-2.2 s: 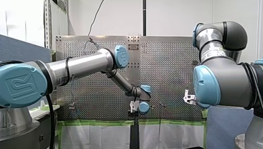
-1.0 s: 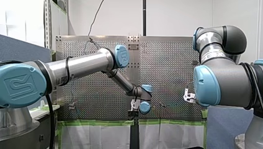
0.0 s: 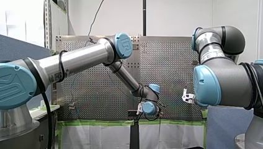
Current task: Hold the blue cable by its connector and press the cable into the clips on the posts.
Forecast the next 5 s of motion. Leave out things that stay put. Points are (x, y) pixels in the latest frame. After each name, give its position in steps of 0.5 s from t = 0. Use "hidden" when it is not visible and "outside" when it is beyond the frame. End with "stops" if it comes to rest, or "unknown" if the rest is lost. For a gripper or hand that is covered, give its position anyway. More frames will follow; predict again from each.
robot's left gripper: (158, 112) (163, 106) (162, 109) (162, 109) (161, 109) (161, 110) (162, 105) (161, 95) (158, 90) (154, 85) (151, 79)
robot's right gripper: (190, 97) (190, 97) (190, 97) (189, 97) (189, 97) (189, 97) (189, 97) (188, 97) (186, 97) (185, 97) (184, 97)

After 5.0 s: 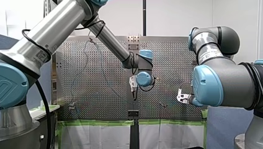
blue cable: (111, 84) (110, 84) (110, 84) (110, 84) (110, 84) (111, 83) (113, 80) (116, 76) stops
robot's left gripper: (151, 79) (147, 74) (142, 67) (137, 63) (132, 72) (126, 81) (117, 91) (107, 99) stops
robot's right gripper: (184, 97) (184, 97) (183, 97) (183, 98) (182, 99) (184, 94) (184, 85) (183, 73) stops

